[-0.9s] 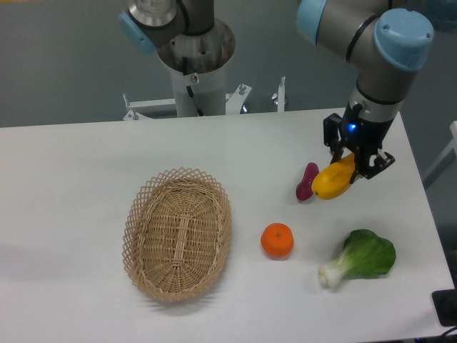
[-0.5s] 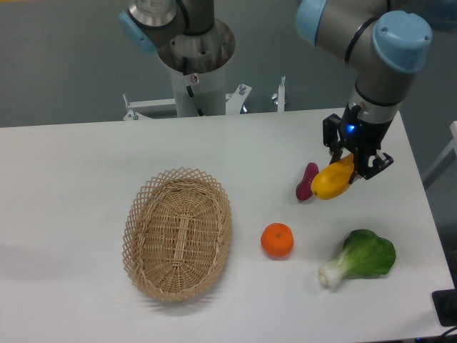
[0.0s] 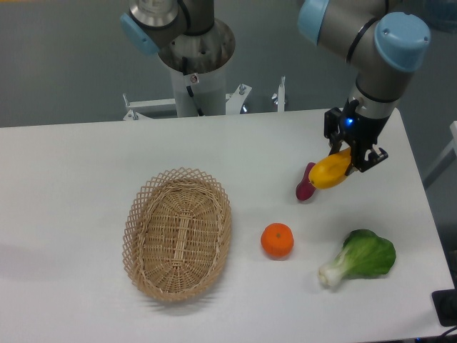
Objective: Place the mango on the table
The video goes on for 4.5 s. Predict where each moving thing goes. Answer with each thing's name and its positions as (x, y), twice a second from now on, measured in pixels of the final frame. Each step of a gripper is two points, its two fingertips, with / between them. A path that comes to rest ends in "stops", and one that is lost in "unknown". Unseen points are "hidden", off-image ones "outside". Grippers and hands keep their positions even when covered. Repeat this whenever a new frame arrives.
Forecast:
yellow mango: (331, 169) (315, 172) (283, 178) (268, 182) (257, 186) stops
gripper: (347, 170)/(335, 159) (334, 173)/(324, 163) (291, 181)/(282, 171) (273, 179)/(263, 170) (273, 185)/(259, 172) (293, 191)/(266, 168) (332, 201)/(298, 178) (379, 188)/(336, 164) (416, 151)/(373, 125) (425, 140)/(384, 113)

